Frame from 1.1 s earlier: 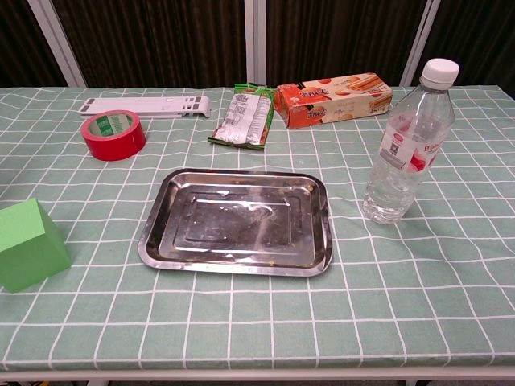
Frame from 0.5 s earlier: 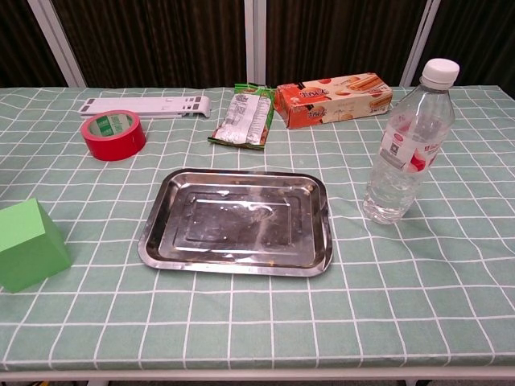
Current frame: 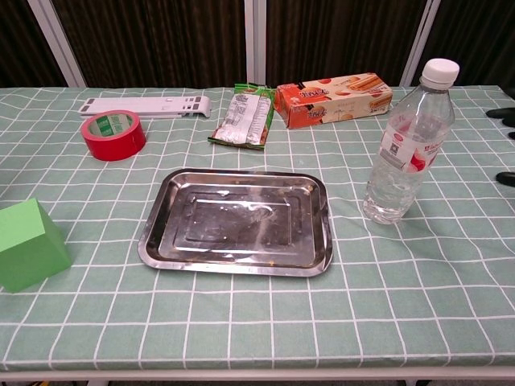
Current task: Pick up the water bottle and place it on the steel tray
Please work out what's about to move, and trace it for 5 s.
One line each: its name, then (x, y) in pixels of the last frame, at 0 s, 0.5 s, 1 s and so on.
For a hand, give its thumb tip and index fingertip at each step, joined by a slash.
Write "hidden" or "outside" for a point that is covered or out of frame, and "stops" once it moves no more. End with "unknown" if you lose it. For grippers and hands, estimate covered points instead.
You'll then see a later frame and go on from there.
clear plastic water bottle: (409, 146) (403, 146) (405, 147) (409, 86) (399, 30) (410, 24) (426, 61) (386, 65) (349, 86) (344, 91) (270, 137)
right robot hand: (497, 178)/(487, 113) (389, 191)/(377, 128) (369, 176)/(364, 149) (365, 115)/(363, 92) (354, 50)/(356, 34) (367, 42)/(371, 27) (382, 93)/(385, 74) (344, 92)/(347, 73) (306, 112)/(309, 93) (299, 116)/(303, 98) (232, 165)/(237, 142)

